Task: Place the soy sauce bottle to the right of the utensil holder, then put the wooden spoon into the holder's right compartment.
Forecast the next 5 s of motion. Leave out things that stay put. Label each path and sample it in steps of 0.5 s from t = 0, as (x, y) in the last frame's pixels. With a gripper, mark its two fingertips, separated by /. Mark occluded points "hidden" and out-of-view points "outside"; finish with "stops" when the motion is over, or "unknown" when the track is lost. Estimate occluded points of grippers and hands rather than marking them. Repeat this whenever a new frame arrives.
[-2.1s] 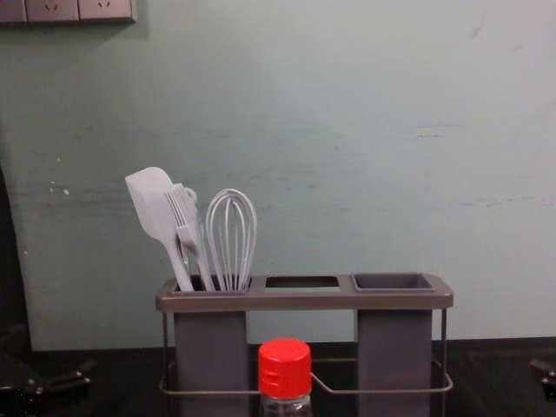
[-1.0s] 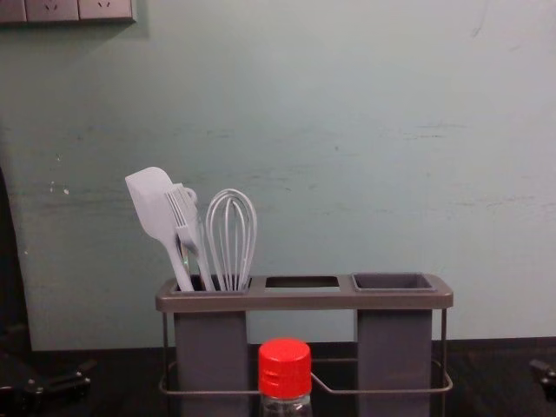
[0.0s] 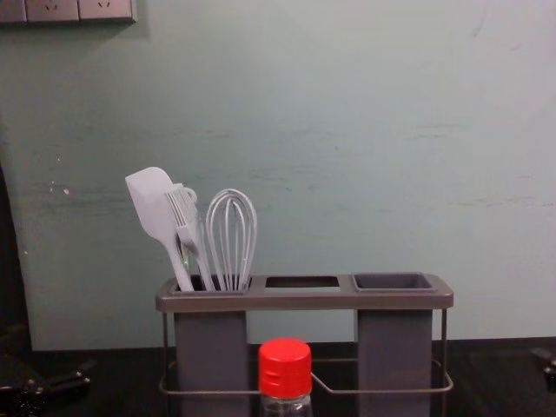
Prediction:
soy sauce bottle with red cap: (285, 382) (285, 382) (285, 382) (285, 382) (285, 382) (285, 382) (285, 382) (285, 382) (285, 382) (286, 381) (333, 362)
robot's right gripper: (539, 359)/outside (553, 312)/outside outside (532, 385)/(544, 313) outside/(444, 355) outside/(351, 368) outside/(295, 354) (236, 406)/(275, 344) (240, 394)/(269, 351) (250, 383)/(265, 359) (256, 332)/(272, 311)

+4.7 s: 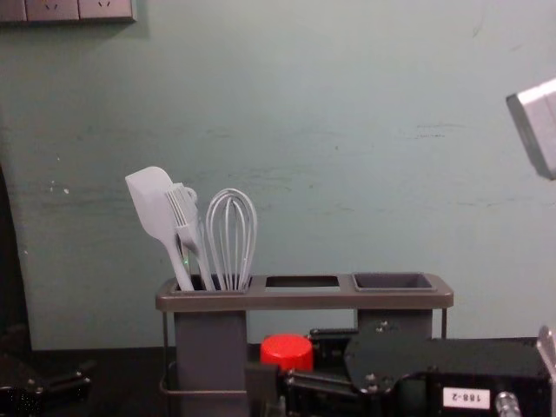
soy sauce bottle with red cap: (287, 379) (364, 351) (463, 338) (543, 346) (541, 349) (528, 345) (524, 347) (520, 349) stops
robot's right gripper: (250, 380)/(266, 356) (281, 289)/(296, 271) (463, 258)/(471, 243) (548, 266)/outside (536, 272)/(549, 261) (506, 270)/(519, 260) (496, 282)/(510, 272) (496, 287)/(510, 277) (494, 290)/(509, 280) (489, 292)/(512, 277) (484, 297)/(521, 273)

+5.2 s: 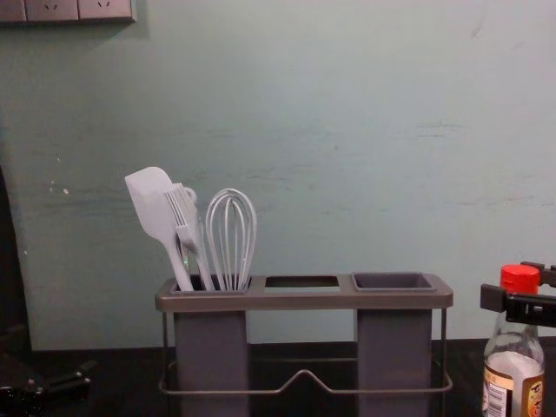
robot's right gripper: (484, 297)/(521, 272) (488, 276)/(525, 251) (481, 229)/(516, 204) (400, 287)/(422, 249) outside/(364, 400) outside outside outside outside outside outside

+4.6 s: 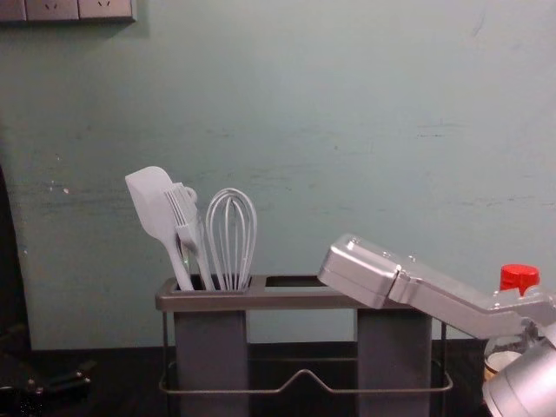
wooden spoon: hidden hidden hidden hidden (342, 404) (402, 312) (400, 188) (375, 146) (352, 143) (344, 166) (349, 199)
robot's right gripper: outside outside outside outside outside (321, 284)/(354, 242) (319, 101)/(355, 76) (311, 71)/(343, 51) (290, 77)/(322, 58) (283, 107)/(315, 86) (290, 145)/(319, 122)

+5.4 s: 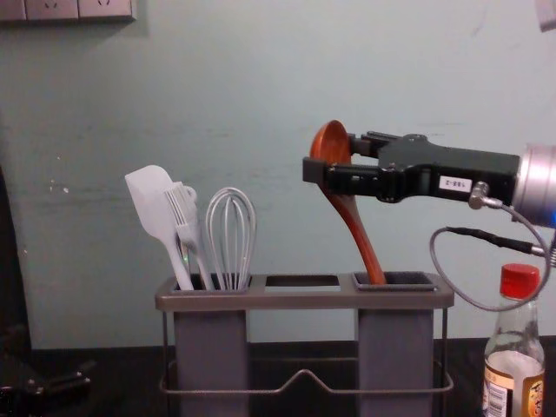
wooden spoon: (356, 226) (372, 244) (387, 264) (387, 273) (387, 281) (384, 282) (369, 282) stops
robot's right gripper: (307, 169)/(335, 144) (332, 194)/(360, 162) (360, 218)/(389, 184) (359, 234)/(388, 200) (360, 238)/(389, 204) (359, 239)/(390, 203) (358, 241)/(393, 201) (357, 231)/(392, 192) (373, 184)/(416, 150) (463, 156)/(516, 131) outside

